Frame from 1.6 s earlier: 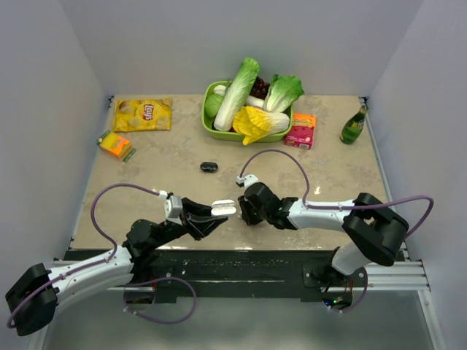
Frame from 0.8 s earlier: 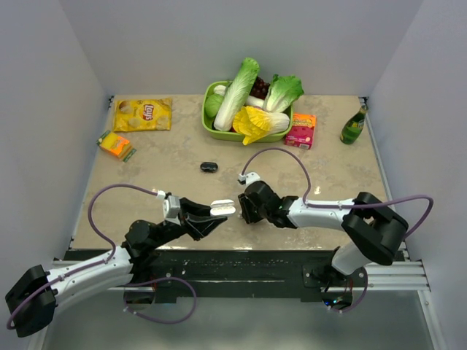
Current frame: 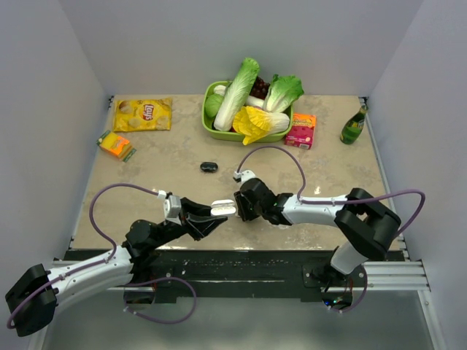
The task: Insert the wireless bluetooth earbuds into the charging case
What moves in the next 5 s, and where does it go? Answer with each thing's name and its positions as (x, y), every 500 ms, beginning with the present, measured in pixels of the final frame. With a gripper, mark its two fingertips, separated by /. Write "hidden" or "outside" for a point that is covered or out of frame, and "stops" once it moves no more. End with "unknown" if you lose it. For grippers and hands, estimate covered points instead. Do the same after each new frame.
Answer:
white charging case: (223, 208) (223, 208) (223, 208) (223, 208) (223, 207) (222, 198) (218, 190) (202, 182) (193, 179) (195, 182) (198, 184)
white earbud: (239, 214) (240, 211) hidden hidden (239, 205) (239, 203) (239, 206) (239, 209) (239, 209) hidden (238, 206)
robot's left gripper: (224, 209)/(226, 216) (224, 210)/(226, 216) (224, 209)/(226, 216) (223, 209)/(226, 216) (224, 209)/(226, 216) (227, 200)/(231, 204) (218, 194)/(223, 196) (208, 180)/(212, 183) (196, 182)/(200, 186) (200, 185)/(203, 188) (202, 187)/(205, 191)
robot's right gripper: (239, 212)/(244, 210) (239, 210)/(239, 210) (243, 199)/(245, 198) (240, 195)/(251, 189) (239, 201)/(252, 196) (236, 192)/(249, 188) (238, 193)/(251, 191) (246, 205)/(255, 203) (245, 212)/(245, 212) (237, 210)/(237, 210) (230, 209)/(239, 203)

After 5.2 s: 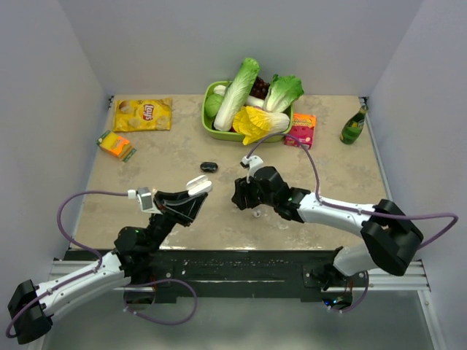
white charging case: (199, 185) (199, 187) (200, 187) (201, 188) (202, 189) (203, 190) (205, 190) (213, 195) (221, 200) (226, 195) (237, 186)
white earbud: (238, 206) (239, 206) (238, 206) (237, 206) (236, 207) (237, 209) (236, 213) (237, 203) (237, 193) (236, 192) hidden
robot's left gripper: (203, 188)/(206, 192) (203, 190)/(206, 194) (203, 190)/(206, 194) (204, 191)/(207, 195) (205, 191)/(208, 195) (206, 192)/(210, 196) (208, 193)/(211, 197) (211, 193)/(215, 197) (220, 205)/(225, 208) (225, 200)/(230, 202) (240, 189)/(245, 192)
robot's right gripper: (233, 199)/(243, 194) (241, 199)/(251, 195) (240, 202)/(250, 198) (237, 202)/(247, 197) (235, 203)/(241, 200) (238, 208)/(242, 206) (238, 213)/(247, 208) (248, 200)/(261, 198) (239, 193)/(253, 194) (240, 194)/(254, 194) (242, 184)/(256, 182)

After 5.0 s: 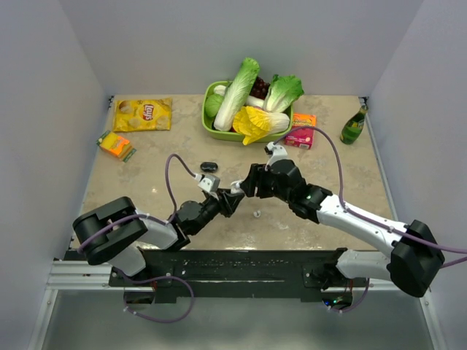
white charging case: (237, 187) (234, 181) (231, 179) (232, 176) (235, 176) (236, 177) (228, 174) (207, 170) (201, 183) (204, 185) (205, 186)
white earbud: hidden (249, 181) (240, 194) (237, 197) hidden (238, 203) (260, 235) stops
robot's left gripper: (239, 190)/(244, 193) (232, 182)/(238, 185) (229, 182)/(235, 185) (230, 177)/(236, 180) (235, 175)/(241, 179) (235, 178)/(241, 182) (231, 173)/(237, 176) (201, 171)/(208, 173) (204, 186)/(209, 188) (206, 188)/(211, 191) (207, 189)/(212, 191)
robot's right gripper: (241, 185)/(255, 183) (253, 179)/(269, 179) (242, 194)/(257, 195) (239, 196)/(253, 198) (238, 200)/(252, 202) (238, 195)/(252, 197) (244, 191)/(258, 192) (263, 207)/(271, 207) (260, 225)/(264, 224) (264, 233)/(270, 232) (260, 233)/(267, 232)

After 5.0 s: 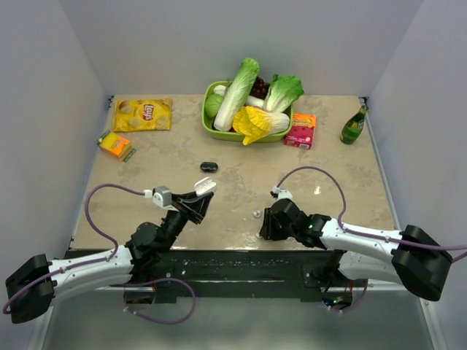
white charging case: (205, 186) (206, 187) (206, 187) (206, 187) (219, 202) (229, 220) (233, 234) (230, 237) hidden hidden hidden
white earbud: (258, 236) (256, 235) (255, 236) (255, 223) (252, 196) (251, 211) (246, 227) hidden hidden hidden hidden
robot's left gripper: (207, 189)/(212, 191) (207, 189)/(212, 192) (207, 189)/(212, 192) (207, 190)/(212, 192) (221, 202)/(223, 207) (232, 222)/(232, 229) (234, 236)/(233, 243) (234, 238)/(232, 245) stops
robot's right gripper: (260, 233)/(267, 233) (257, 231)/(262, 231) (258, 233)/(258, 233) (257, 222)/(257, 221) (252, 188)/(252, 187) (251, 205)/(251, 205) (243, 224)/(243, 224) (232, 231)/(232, 231) (226, 229)/(226, 229) (226, 234)/(226, 234) (228, 233)/(228, 233)

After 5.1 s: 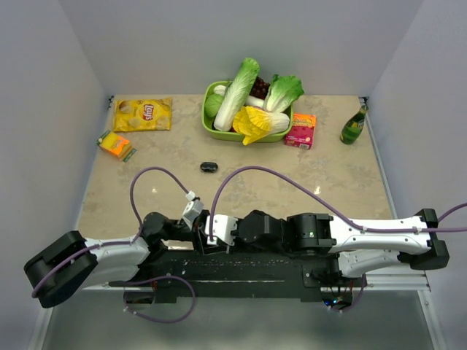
white charging case: hidden hidden hidden hidden hidden hidden (231, 233) (227, 220) (223, 214) stops
white earbud: hidden hidden hidden hidden hidden hidden (225, 233) (221, 222) (218, 217) stops
robot's left gripper: (234, 242)/(233, 248) (234, 245)/(232, 251) (234, 246)/(232, 252) (233, 247)/(231, 252) (233, 247)/(231, 253) (233, 247)/(231, 253) (232, 234)/(231, 241) (230, 218)/(231, 226) (224, 213)/(226, 220) stops
robot's right gripper: (227, 233)/(227, 233) (226, 237)/(226, 237) (228, 236)/(228, 236) (228, 237)/(228, 237) (224, 239)/(224, 239) (223, 242)/(225, 233) (253, 195)/(266, 182) (257, 207)/(270, 202) (259, 212)/(263, 211) stops

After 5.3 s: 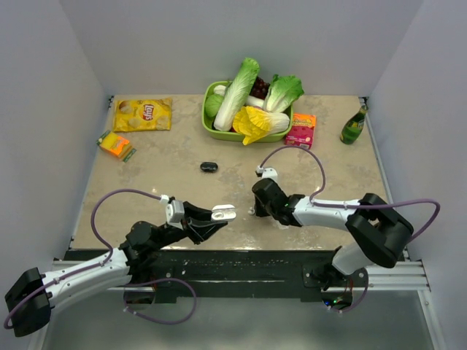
white earbud: (252, 211) (252, 211) (249, 212) (242, 210) hidden (242, 211) hidden hidden hidden hidden (230, 191)
robot's right gripper: (256, 207)/(258, 206) (258, 204)/(261, 203) (254, 213)/(256, 213) (245, 213)/(247, 212) (241, 215)/(249, 210) (245, 213)/(245, 213) (241, 213)/(241, 213) (239, 205)/(239, 205) (230, 195)/(230, 194) (227, 184)/(232, 182) (237, 179)/(237, 178)

